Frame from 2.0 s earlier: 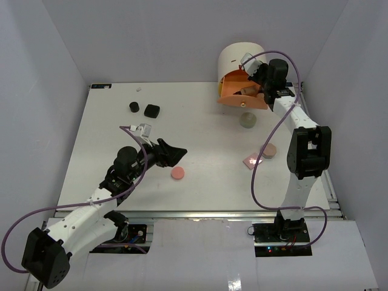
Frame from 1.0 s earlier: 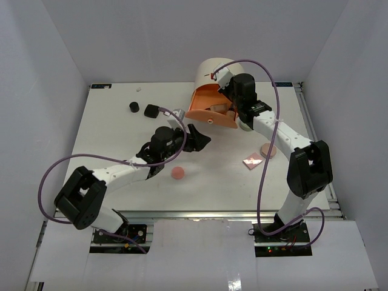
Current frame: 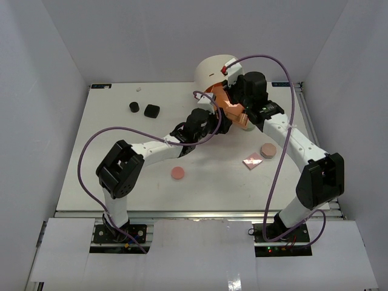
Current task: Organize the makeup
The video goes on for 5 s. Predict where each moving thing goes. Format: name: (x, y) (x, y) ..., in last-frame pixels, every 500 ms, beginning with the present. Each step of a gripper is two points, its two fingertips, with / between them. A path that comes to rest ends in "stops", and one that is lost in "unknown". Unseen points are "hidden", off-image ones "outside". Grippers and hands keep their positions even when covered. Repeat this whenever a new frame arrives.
cream rounded drawer organizer: (220, 87) (222, 85) (221, 84) (222, 82) (222, 81) (221, 81) (221, 81) (217, 80) (214, 79) stops
orange drawer: (230, 108) (234, 103) (236, 101) (235, 98) (235, 97) (234, 97) (232, 97) (228, 96) (225, 96) (218, 95) (214, 106)
yellow drawer: hidden hidden hidden hidden hidden hidden (223, 92) (220, 92) (216, 92) (212, 91) (213, 90)
square foundation bottle with black cap: (229, 115) (234, 113) hidden hidden hidden hidden (230, 108) (228, 108) (226, 107) (220, 109) (216, 119)
robot's left gripper: (218, 120)/(231, 121) (221, 117)/(234, 118) (222, 114)/(235, 115) (220, 111)/(233, 112) (220, 111)/(233, 111) (219, 110)/(232, 111) (199, 102)/(215, 106) (158, 126)/(176, 133) (154, 135)/(172, 141) (159, 134)/(177, 139) (168, 104)/(188, 109)
robot's right gripper: (226, 90)/(231, 86) (243, 100)/(256, 86) (241, 129)/(243, 112) (236, 122)/(237, 114) (236, 118)/(237, 113) (237, 116)/(237, 116) (240, 116)/(240, 116) (238, 113)/(238, 113) (238, 111)/(238, 111) (233, 113)/(233, 113) (230, 122)/(230, 122)

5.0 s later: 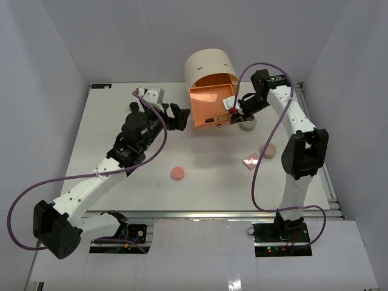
orange drawer: (214, 106) (217, 111) (217, 116) (216, 116) (214, 116) (213, 116) (213, 119) (213, 119) (216, 117) (222, 107) (222, 105)
square foundation bottle with black cap: (216, 119) (220, 126) (221, 132) (219, 131) (217, 132) (215, 132) (216, 133) (217, 131) (219, 128) (227, 116) hidden
small beige bottle with gray cap: hidden (236, 113) (236, 117) (235, 117) (232, 118) (231, 118) (232, 124) (234, 121) (236, 119) (242, 108) (241, 105)
robot's left gripper: (168, 104)/(188, 108) (174, 95)/(190, 99) (181, 117)/(191, 117) (187, 121)/(194, 121) (197, 122)/(203, 121) (201, 125)/(204, 124) (202, 128)/(204, 126) (203, 128)/(204, 125) (205, 125)/(205, 121) (211, 116)/(211, 112) (212, 114)/(212, 109)
robot's right gripper: (230, 122)/(230, 122) (234, 129)/(234, 128) (236, 134)/(235, 133) (235, 134)/(234, 134) (232, 135)/(232, 135) (230, 135)/(230, 134) (231, 136)/(228, 129) (231, 132)/(230, 116) (236, 129)/(243, 108) (249, 126)/(253, 104) (244, 128)/(246, 106)

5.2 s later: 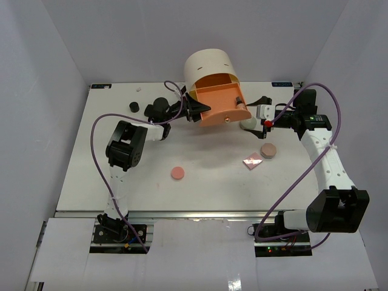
orange drawer: (222, 105) (220, 101) (219, 100) (220, 99) (220, 97) (220, 96) (219, 95) (219, 93) (217, 88) (213, 78) (212, 77)
small beige bottle with gray cap: (241, 104) (238, 100) (237, 98) (238, 97) (238, 94) (237, 92) (236, 90) (236, 89) hidden hidden hidden
robot's left gripper: (210, 112)/(210, 108) (207, 107)/(206, 102) (207, 108)/(207, 104) (208, 106)/(208, 102) (208, 102)/(208, 98) (208, 101)/(207, 96) (207, 100)/(207, 96) (206, 102)/(205, 91) (203, 107)/(202, 94) (175, 107)/(179, 99) (151, 113)/(163, 112)
robot's right gripper: (244, 128)/(246, 106) (243, 128)/(246, 106) (243, 128)/(245, 106) (243, 128)/(245, 106) (241, 132)/(242, 111) (229, 129)/(228, 126) (223, 115)/(223, 113) (222, 109)/(222, 108) (221, 105)/(221, 104) (217, 89)/(217, 87) (217, 97)/(219, 93)

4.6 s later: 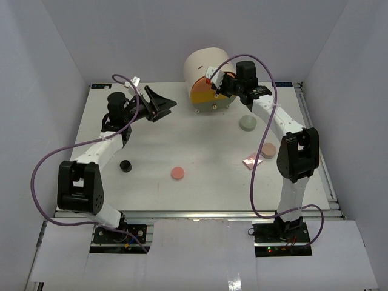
yellow drawer: (212, 92) (212, 92) (212, 91) (213, 90) (213, 90) (213, 89) (216, 95) (218, 99) stops
round pink puff: (178, 173) (178, 173) (178, 173) (178, 173) (178, 173) (178, 173) (178, 173) (178, 173) (178, 173) (177, 173) (184, 160)
robot's left gripper: (170, 111)/(176, 103) (147, 117)/(161, 117) (143, 133)/(158, 133) (143, 136)/(158, 136) (143, 136)/(158, 136) (142, 136)/(158, 136) (145, 138)/(160, 138) (161, 152)/(175, 153) (167, 162)/(185, 164) (168, 170)/(186, 172) (173, 169)/(185, 171)
robot's right gripper: (214, 87)/(215, 84) (219, 93)/(220, 90) (214, 80)/(216, 77) (218, 102)/(227, 94) (214, 101)/(224, 101) (212, 93)/(217, 95) (216, 100)/(219, 101) (220, 109)/(223, 110) (217, 110)/(229, 113) (225, 122)/(237, 115) (241, 128)/(255, 114)

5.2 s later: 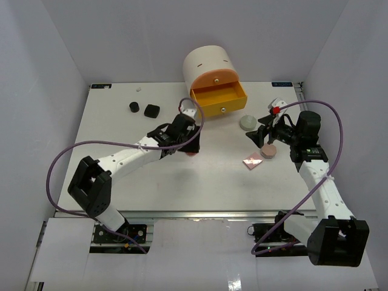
round pink puff: (191, 150) hidden hidden hidden (212, 104) stops
peach octagonal compact: (269, 150) (269, 150) (269, 150) (269, 150) (269, 150) (267, 147) (264, 140) (236, 89) (228, 96) stops
robot's left gripper: (186, 145)/(199, 147) (214, 80)/(227, 81) (203, 91)/(222, 94) (189, 92)/(210, 96) (149, 136)/(168, 139) (149, 134)/(169, 137) (149, 135)/(168, 138) (149, 135)/(168, 138) stops
robot's right gripper: (246, 133)/(258, 120) (253, 132)/(263, 122) (254, 133)/(265, 122) (259, 139)/(275, 136) (261, 152)/(278, 148) (262, 153)/(280, 149) (258, 149)/(270, 144) (223, 81)/(234, 71) (219, 95)/(233, 85) (232, 113)/(247, 102) (245, 163)/(259, 155)

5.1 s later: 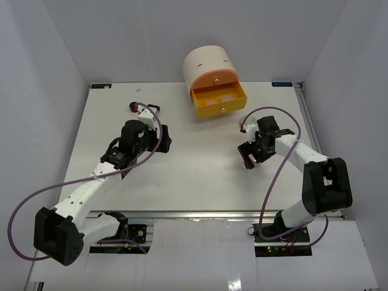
pink square palette: (253, 161) (253, 161) (249, 146) (239, 121) (216, 92) (209, 94) stops
black square compact: (152, 111) (152, 111) (152, 111) (152, 111) (152, 111) (152, 111) (152, 111) (152, 111) (152, 114) (166, 116) (198, 105)
robot's left gripper: (152, 136)/(171, 140) (152, 136)/(171, 140) (152, 136)/(171, 140) (152, 136)/(171, 140) (151, 137)/(170, 140) (150, 138)/(168, 140) (144, 118)/(161, 117) (142, 105)/(158, 107) (146, 108)/(159, 109) (153, 117)/(166, 116) (192, 92)/(207, 95)
robot's right gripper: (247, 167)/(261, 158) (248, 168)/(262, 159) (247, 167)/(259, 159) (228, 118)/(239, 108) (213, 100)/(227, 90) (220, 109)/(233, 99) (236, 141)/(243, 125) (237, 139)/(244, 122) (239, 138)/(246, 122) (242, 137)/(250, 121) (244, 136)/(253, 120)

